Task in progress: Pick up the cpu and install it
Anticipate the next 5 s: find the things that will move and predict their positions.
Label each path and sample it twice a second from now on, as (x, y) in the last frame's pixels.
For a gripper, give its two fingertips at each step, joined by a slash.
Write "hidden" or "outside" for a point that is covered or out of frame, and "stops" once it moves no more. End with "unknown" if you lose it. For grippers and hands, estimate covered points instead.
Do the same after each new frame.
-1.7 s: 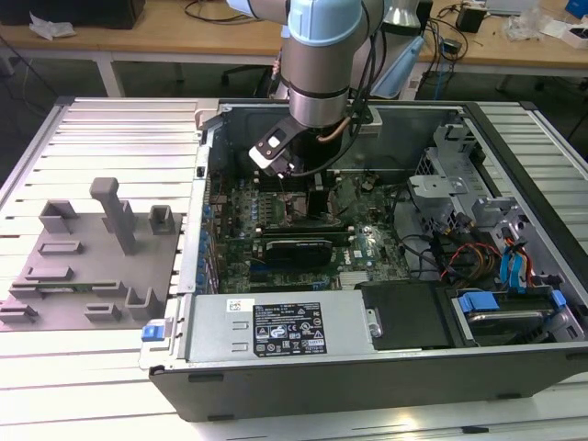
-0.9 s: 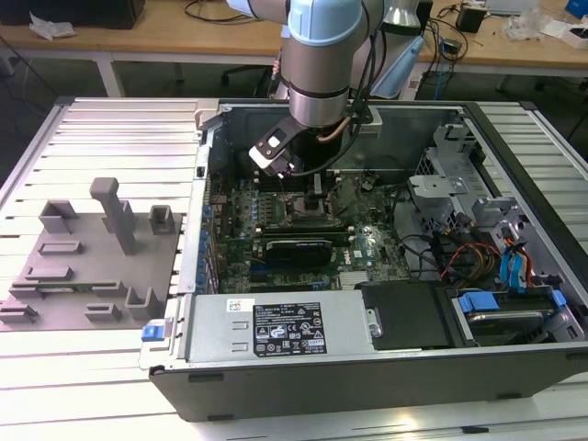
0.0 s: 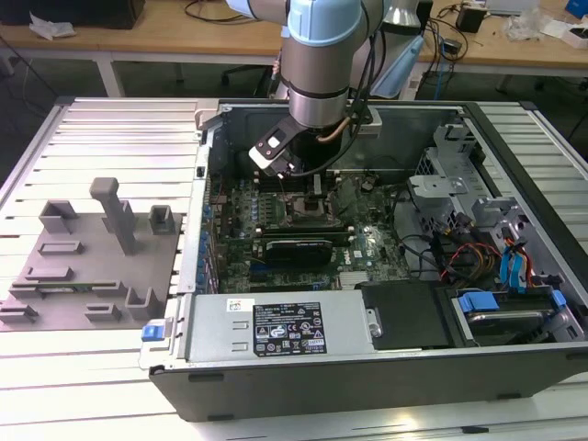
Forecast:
gripper: (310, 209)/(310, 209) (310, 209)/(310, 209) (310, 208)/(310, 208) (311, 201)/(311, 201) (313, 191)/(313, 190) (314, 182)/(314, 182) stops

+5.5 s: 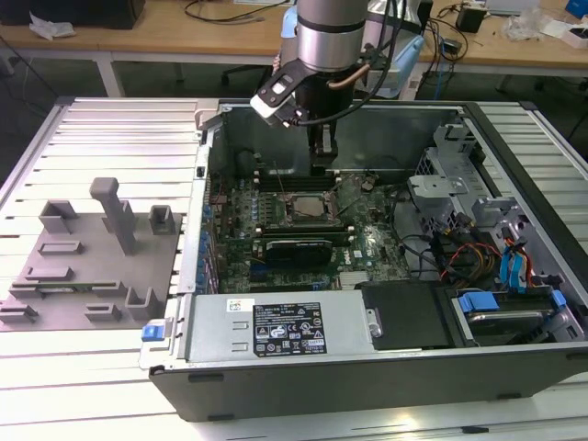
gripper: (316, 175)/(316, 175) (321, 175)/(321, 175) (333, 175)/(333, 175) (353, 175)/(353, 174) (365, 175)/(365, 174) (372, 174)/(372, 174) (372, 175)/(372, 175) (371, 180)/(371, 180) (369, 186)/(369, 186) (368, 191)/(368, 190) (366, 191)/(366, 190)

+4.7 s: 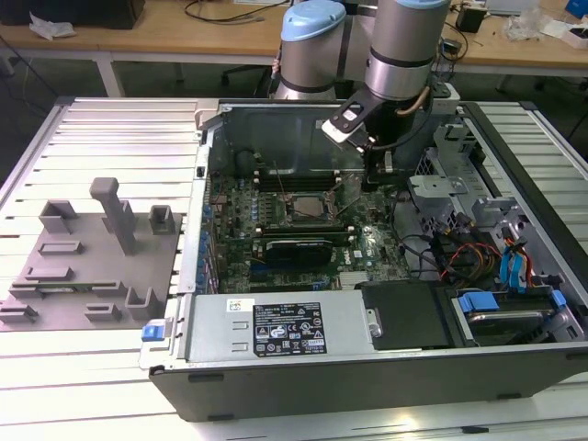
metal CPU socket retention plate: (347, 195) (346, 194) (343, 192) (335, 192) (320, 200) (310, 206) stops
gripper: (368, 191)/(368, 190) (364, 191)/(364, 190) (358, 191)/(358, 190) (349, 191)/(349, 191) (339, 191)/(339, 191) (334, 191)/(334, 191) (331, 191)/(331, 191) (329, 191)/(329, 191) (323, 192)/(323, 192) stops

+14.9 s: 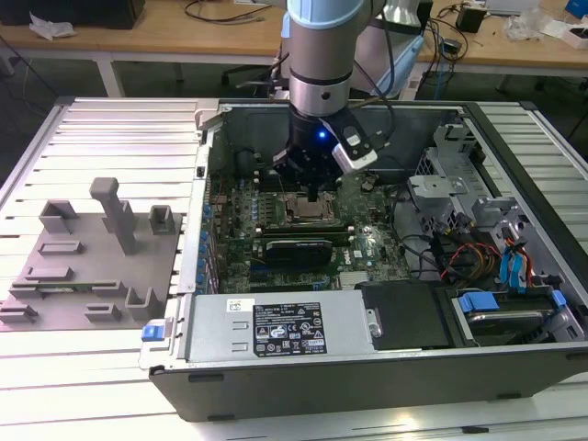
gripper: (311, 200)/(311, 200) (308, 203)/(308, 203) (299, 204)/(298, 204) (294, 207)/(294, 207) (291, 209)/(291, 209) (290, 210)/(289, 210) (290, 211)/(289, 211) (290, 205)/(290, 205) (291, 203)/(291, 204) (302, 203)/(301, 203) (309, 203)/(309, 203)

